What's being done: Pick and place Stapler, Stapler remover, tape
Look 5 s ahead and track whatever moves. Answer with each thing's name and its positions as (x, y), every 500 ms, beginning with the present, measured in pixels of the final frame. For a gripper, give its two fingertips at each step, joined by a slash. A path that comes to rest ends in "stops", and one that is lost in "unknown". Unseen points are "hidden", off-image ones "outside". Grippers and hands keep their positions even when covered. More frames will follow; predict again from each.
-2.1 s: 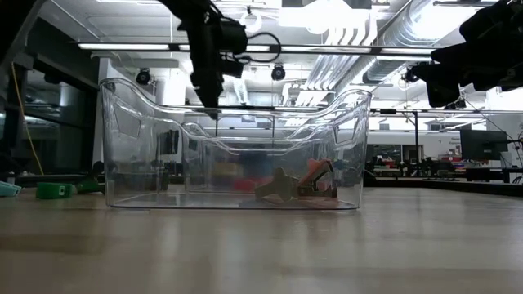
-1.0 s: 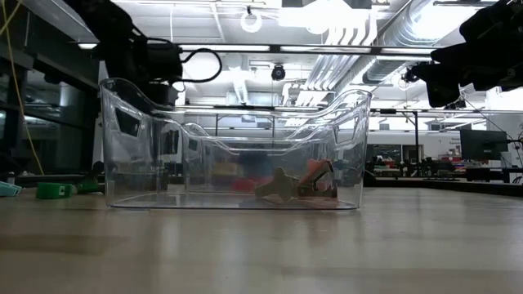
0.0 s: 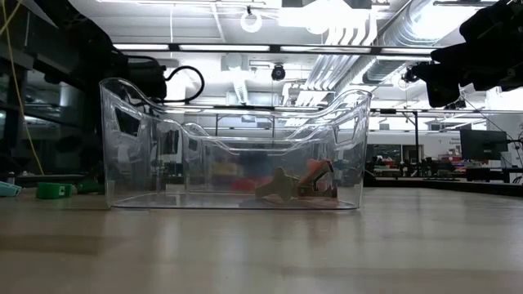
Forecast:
black stapler: (131, 181) (131, 181) (131, 180) (132, 175) (150, 138) (187, 109) (222, 111) (242, 137) (240, 152) (239, 166) (238, 169)
robot's left gripper: (140, 187)/(117, 194) (131, 191)/(117, 196) (128, 192)/(121, 195) (125, 193)/(121, 194) (139, 152)/(140, 151) (180, 104)/(184, 102) (220, 112)/(222, 107) (235, 144)/(238, 140) (236, 156)/(240, 158) (234, 168)/(238, 171) (231, 172)/(235, 175)

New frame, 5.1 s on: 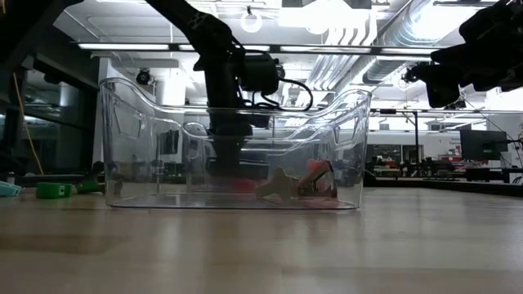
black stapler: (238, 169) (230, 180) stops
robot's left gripper: (231, 172)/(235, 176) (230, 172)/(234, 177) (240, 141)/(245, 145) (218, 103)/(224, 102) (162, 107)/(166, 103) (126, 123)/(130, 114) (107, 151)/(104, 145) (98, 172)/(87, 171) (105, 180)/(96, 180) (106, 178)/(101, 179) (100, 180)/(99, 180)

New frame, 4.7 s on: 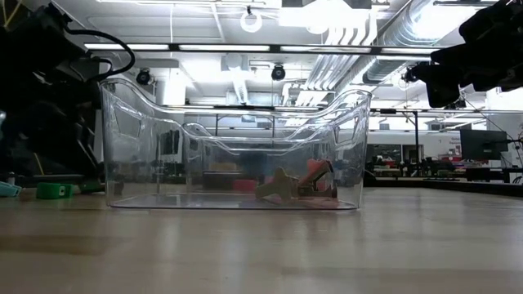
dark green staple remover: (101, 180) (101, 180) (116, 146) (147, 140) (179, 135) (210, 129) (207, 157) (204, 179) stops
robot's left gripper: (105, 179)/(102, 179) (100, 181)/(99, 181) (120, 158)/(119, 157) (145, 111)/(145, 111) (181, 93)/(180, 92) (210, 119)/(209, 118) (202, 162)/(201, 161) (207, 147)/(204, 144) (161, 105)/(151, 101) (120, 95)/(110, 88) (94, 135)/(95, 127)

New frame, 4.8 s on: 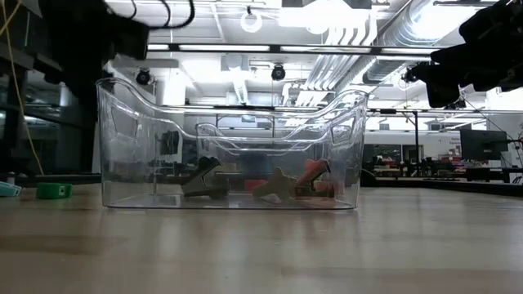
green tape roll: (54, 190) (54, 190) (54, 190) (54, 190) (54, 190) (55, 190) (60, 189) (69, 171) (129, 121) (189, 106) (217, 118)
robot's left gripper: (106, 119)/(105, 112) (82, 149)/(99, 140) (68, 172)/(76, 165) (80, 174)/(50, 172) (73, 199)/(34, 203) (76, 198)/(43, 203) (72, 198)/(60, 200) (73, 186)/(69, 185) (137, 120)/(135, 120) (197, 110)/(197, 110) (227, 123)/(227, 124)

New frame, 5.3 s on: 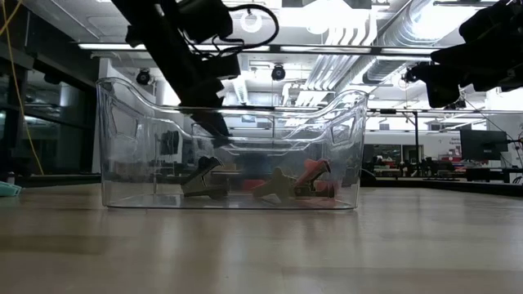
green tape roll: (220, 141) (230, 172) (236, 186) stops
light blue staple remover: (6, 189) (6, 189) (6, 189) (6, 189) (6, 189) (6, 189) (6, 189) (5, 189) (17, 156) (92, 119) (182, 84)
robot's left gripper: (228, 141)/(229, 141) (231, 134)/(234, 135) (228, 103)/(232, 103) (108, 100)/(112, 100) (42, 139)/(41, 140) (24, 175)/(15, 181) (8, 189)/outside outside outside (97, 97)/(95, 94) (189, 66)/(188, 59)

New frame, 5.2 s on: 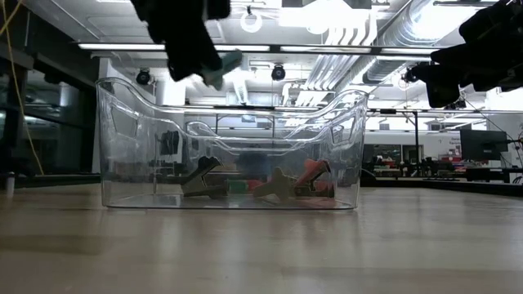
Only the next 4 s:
dark green staple remover: (204, 179) (204, 179) (196, 179) stops
light blue staple remover: (217, 69) (228, 123) (225, 175) (233, 189) stops
robot's left gripper: (214, 76)/(214, 69) (231, 135)/(232, 132) (235, 142)/(237, 134) (250, 77)/(255, 57) (194, 62)/(199, 47) (129, 101)/(124, 81) (121, 103)/(111, 79) (121, 114)/(111, 92) (121, 114)/(110, 92)

